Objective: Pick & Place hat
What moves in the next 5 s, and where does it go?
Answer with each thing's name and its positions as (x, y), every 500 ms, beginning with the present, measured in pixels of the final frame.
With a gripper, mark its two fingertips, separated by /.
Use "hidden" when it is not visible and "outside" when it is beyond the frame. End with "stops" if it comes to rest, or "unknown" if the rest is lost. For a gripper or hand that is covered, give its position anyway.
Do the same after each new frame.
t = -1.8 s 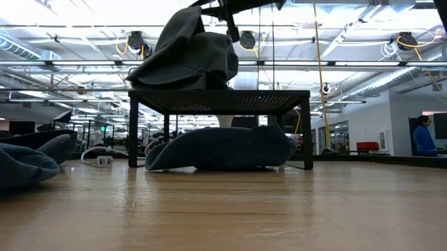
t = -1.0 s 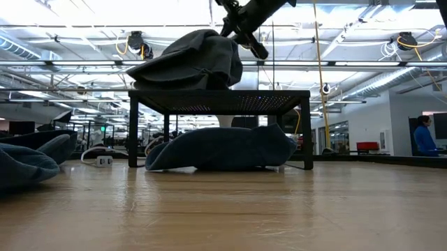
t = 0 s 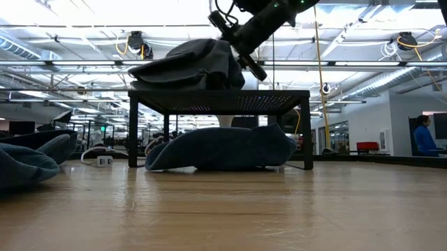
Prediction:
dark blue cap: (223, 149) (223, 149) (223, 149) (223, 149) (223, 149) (225, 144) (249, 106) (304, 13) (307, 3) (305, 4) (316, 3)
robot's right gripper: (208, 71)/(212, 76) (217, 35)/(228, 53) outside/(237, 0) outside (187, 107)/(182, 97) (195, 163)/(191, 152) (212, 82)/(212, 82) outside outside outside outside

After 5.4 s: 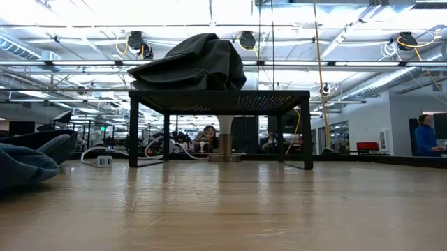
dark blue cap: hidden hidden hidden hidden hidden hidden hidden hidden (242, 1) (245, 17) (247, 37)
robot's left gripper: outside outside outside outside outside outside outside outside outside outside (257, 9)/(257, 7)

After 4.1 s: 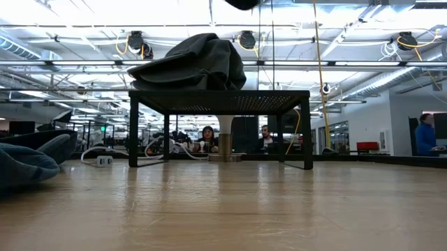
dark blue cap: (242, 1) (245, 21) (248, 42) (251, 59) (251, 58) (242, 51) (234, 44) (231, 40) (241, 33) (242, 42) (245, 42)
robot's left gripper: outside outside (255, 15)/(256, 13) (244, 46)/(245, 44) (243, 53)/(245, 48) (243, 31)/(247, 11) outside outside outside outside outside

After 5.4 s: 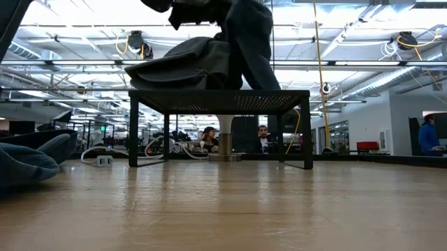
dark blue cap: (251, 44) (253, 50) (255, 56) (254, 58) (252, 58) (251, 58) (257, 66) (259, 67) (258, 64) (259, 68) (261, 73)
robot's left gripper: (251, 4)/(251, 3) (255, 7)/(254, 7) (253, 29)/(253, 29) (244, 44)/(246, 35) (234, 50)/(239, 35) (232, 14)/outside outside outside outside outside outside
robot's right gripper: outside outside outside outside outside outside (246, 59)/(246, 63) (246, 52)/(246, 57) outside/(269, 9) (245, 13)/(243, 22) (235, 64)/(233, 69)

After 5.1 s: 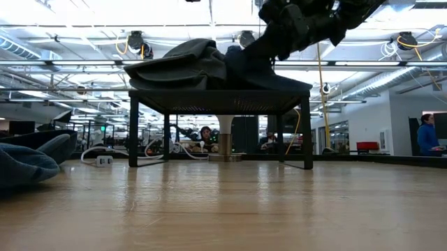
robot's right gripper: (236, 58)/(234, 63) (247, 28)/(245, 33) outside outside outside outside outside outside outside outside outside

